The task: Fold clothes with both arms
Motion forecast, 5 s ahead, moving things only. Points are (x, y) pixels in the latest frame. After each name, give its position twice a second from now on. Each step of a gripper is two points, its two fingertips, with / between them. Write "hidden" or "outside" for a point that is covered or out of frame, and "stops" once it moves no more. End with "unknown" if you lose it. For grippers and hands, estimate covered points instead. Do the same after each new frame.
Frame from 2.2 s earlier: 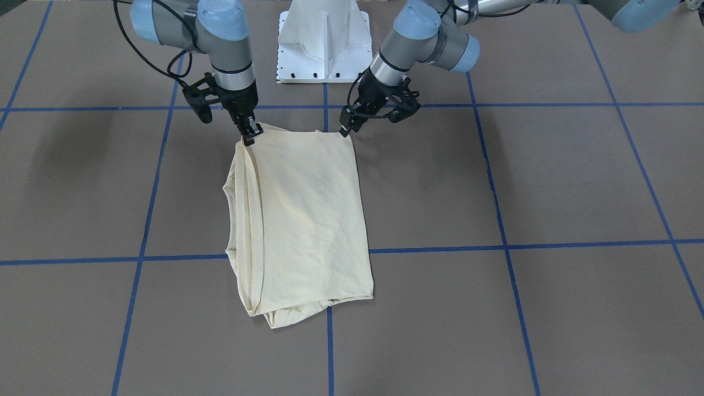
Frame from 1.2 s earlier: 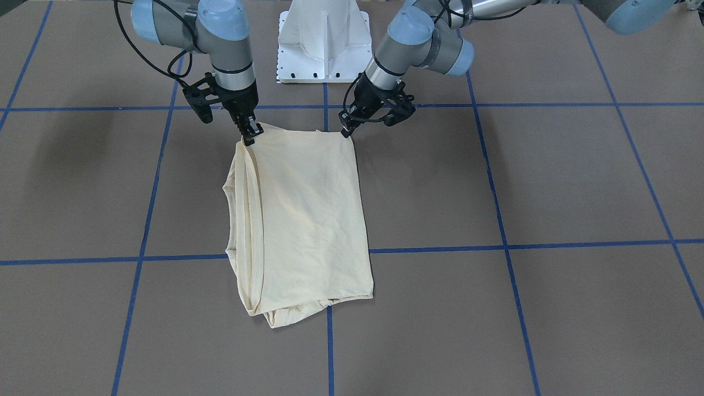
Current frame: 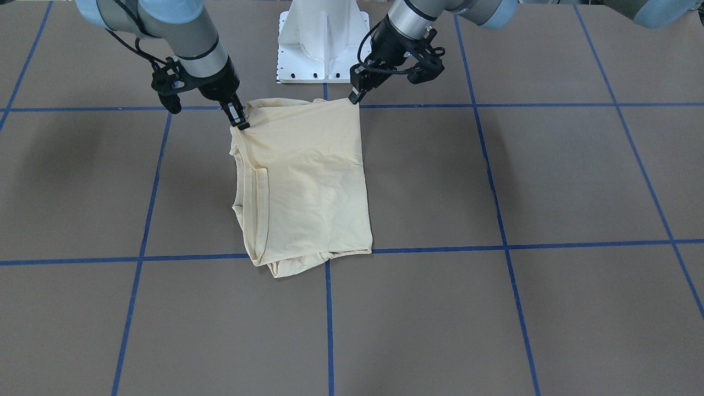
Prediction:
cream shirt: (303, 185) (304, 200) (306, 215) (306, 224) stops
robot's left gripper: (352, 103)/(352, 103) (362, 166)/(361, 167) (367, 208)/(367, 208) (369, 231)/(369, 231) (390, 259)/(377, 264) (405, 268)/(386, 274) (478, 258)/(456, 255) (594, 245)/(568, 236) outside/(679, 206) outside outside
robot's right gripper: (245, 128)/(244, 126) (251, 188)/(251, 186) (256, 241)/(256, 239) (262, 255)/(261, 253) (263, 286)/(258, 272) (242, 323)/(226, 284) (159, 328)/(133, 295) (14, 312)/outside outside outside outside

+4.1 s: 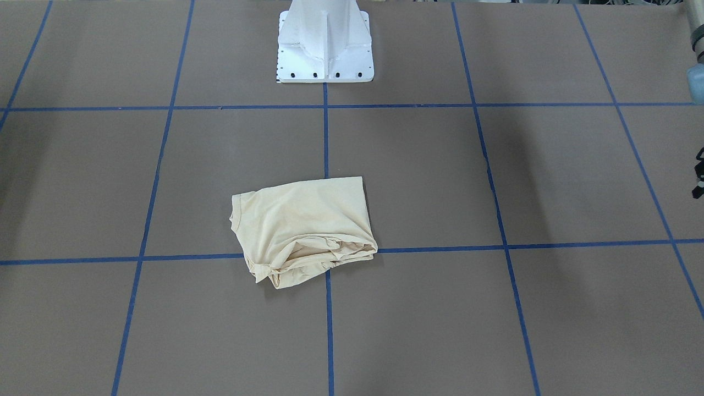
robot's left gripper: outside/(697, 196) outside outside outside outside outside outside outside outside outside outside

